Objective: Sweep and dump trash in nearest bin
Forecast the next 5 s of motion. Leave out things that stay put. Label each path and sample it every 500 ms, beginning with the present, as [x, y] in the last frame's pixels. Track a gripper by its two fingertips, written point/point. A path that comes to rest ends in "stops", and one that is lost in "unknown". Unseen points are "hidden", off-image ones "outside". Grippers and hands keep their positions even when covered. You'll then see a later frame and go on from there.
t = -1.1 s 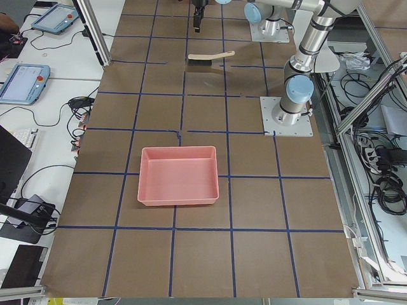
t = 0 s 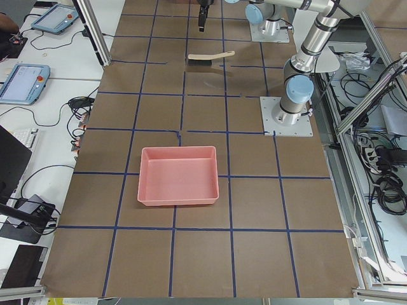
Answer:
beige dustpan: hidden hidden hidden hidden hidden hidden [152, 4] [146, 12] [142, 21] [140, 30] [139, 39]
robot's left gripper: [202, 32]/[205, 18] [198, 32]/[201, 19] [198, 35]/[201, 23] [198, 37]/[201, 25] stops
robot's right gripper: outside outside outside outside outside outside outside outside [164, 9]/[161, 6] [163, 18]/[161, 15] [166, 32]/[164, 29]

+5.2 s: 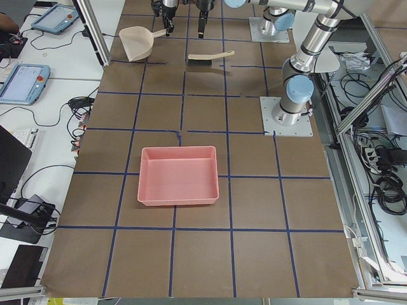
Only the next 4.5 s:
beige dustpan: [139, 42] [144, 49] [150, 56] [155, 62] stops
robot's right gripper: [168, 37]/[167, 34] [175, 47]/[174, 44] [181, 54]/[179, 51] [183, 54]/[182, 51] [184, 55]/[183, 51] [178, 47]/[177, 39] [171, 24]/[171, 16] [183, 3]/outside outside outside

